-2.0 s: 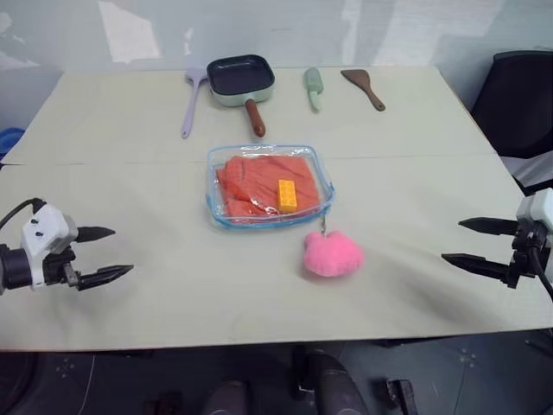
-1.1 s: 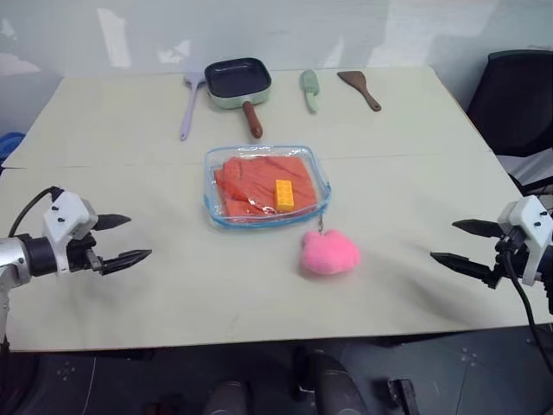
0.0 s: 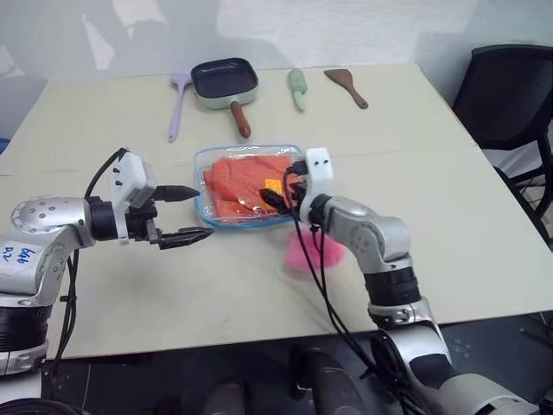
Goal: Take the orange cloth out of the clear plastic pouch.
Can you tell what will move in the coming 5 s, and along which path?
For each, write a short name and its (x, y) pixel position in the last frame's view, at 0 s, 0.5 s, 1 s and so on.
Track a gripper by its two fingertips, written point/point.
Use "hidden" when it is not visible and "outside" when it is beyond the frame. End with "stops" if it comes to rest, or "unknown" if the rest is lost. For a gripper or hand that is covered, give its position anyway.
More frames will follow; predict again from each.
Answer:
yellow toy brick: (274, 195) (270, 191) (315, 206) (375, 226) (435, 245) (440, 249) (438, 250) stops
clear pouch with blue trim: (255, 187) (251, 188) (255, 187) (259, 187) (264, 187) (263, 196) (255, 208) (252, 211) (248, 214) (246, 216) (244, 216)
orange cloth: (254, 187) (250, 188) (254, 187) (259, 187) (264, 187) (262, 196) (254, 209) (250, 212) (247, 215) (244, 217) (242, 217)
pink plush zipper charm: (315, 251) (312, 252) (316, 251) (320, 251) (325, 251) (331, 253) (334, 256) (334, 257) (334, 257) (332, 259) (335, 263)
left gripper: (200, 193)/(214, 230) (201, 190)/(216, 227) (208, 190)/(220, 228) (213, 189)/(221, 227) (218, 188)/(222, 226) (218, 211)/(220, 235) (208, 242)/(207, 246) (216, 240)/(214, 259) (224, 238)/(221, 272) (231, 234)/(229, 275) (237, 227)/(235, 269)
right gripper: (285, 170)/(260, 192) (274, 181)/(258, 203) (310, 189)/(296, 217) (357, 199)/(343, 234) (404, 208)/(390, 252) (385, 219)/(376, 264) (376, 229)/(371, 276) (364, 239)/(357, 281) (353, 248)/(343, 286) (338, 262)/(329, 287) (320, 279)/(312, 289)

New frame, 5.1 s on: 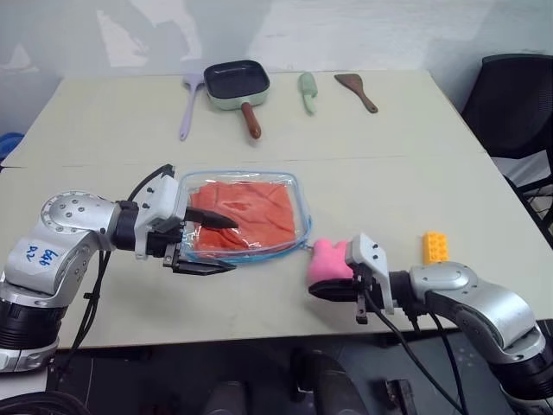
clear pouch with blue trim: (244, 216) (244, 216) (244, 216) (244, 216) (244, 216) (243, 216) (242, 217) (241, 217) (248, 219) (271, 224) (284, 227)
orange cloth: (242, 217) (242, 217) (242, 217) (242, 217) (242, 217) (242, 217) (242, 217) (242, 217) (249, 219) (270, 223) (283, 226)
pink plush zipper charm: (335, 264) (340, 266) (337, 265) (302, 292) (293, 291) (297, 293) (294, 292) (291, 290) (262, 282) (203, 266) (175, 258)
left gripper: (239, 226)/(237, 267) (236, 226)/(233, 266) (237, 225)/(235, 265) (251, 230)/(248, 271) (279, 253)/(269, 294) (290, 277)/(278, 315) (282, 281)/(274, 309) (274, 285)/(269, 303) (245, 281)/(241, 293) (184, 266)/(181, 279) (154, 254)/(154, 270)
right gripper: (316, 283)/(308, 290) (365, 258)/(358, 280) (347, 268)/(340, 278) (319, 289)/(313, 303) (308, 278)/(304, 301) (338, 249)/(333, 276) (321, 239)/(320, 261) (303, 229)/(307, 246) (307, 234)/(310, 240) (331, 244)/(335, 248) (347, 246)/(351, 259)

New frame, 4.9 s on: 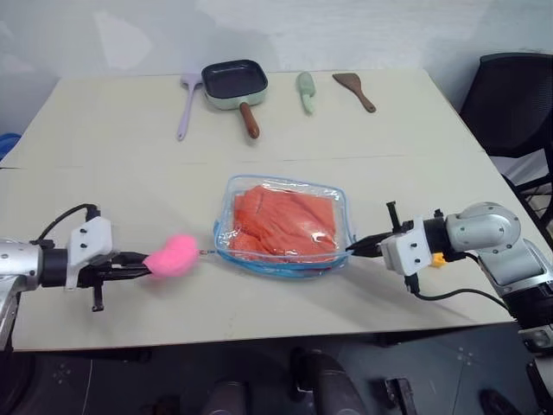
clear pouch with blue trim: (284, 227) (284, 227) (284, 227) (284, 226) (288, 223) (299, 218) (309, 214) (310, 213) (312, 212) (318, 214) (306, 207)
orange cloth: (283, 226) (283, 227) (283, 227) (283, 226) (287, 223) (297, 219) (305, 214) (304, 214) (309, 216) (331, 244) (353, 293)
pink plush zipper charm: (172, 256) (188, 265) (191, 270) (193, 268) (195, 268) (210, 269) (231, 266) (229, 266) (231, 265) (241, 257) (243, 250)
left gripper: (152, 258)/(151, 271) (160, 239)/(168, 270) (232, 212)/(230, 256) (235, 237)/(230, 264) (239, 234)/(238, 242) (257, 223)/(258, 229) (276, 227)/(277, 231) (280, 226)/(281, 231) (285, 220)/(286, 224) (286, 200)/(289, 205) (258, 210)/(260, 214)
right gripper: (346, 249)/(350, 253) (353, 236)/(353, 280) (347, 230)/(341, 274) (347, 232)/(339, 275) (344, 229)/(335, 272) (336, 230)/(328, 266) (324, 232)/(317, 253) (318, 232)/(313, 250) (317, 238)/(314, 247) (337, 263)/(335, 268) (382, 301)/(381, 306)

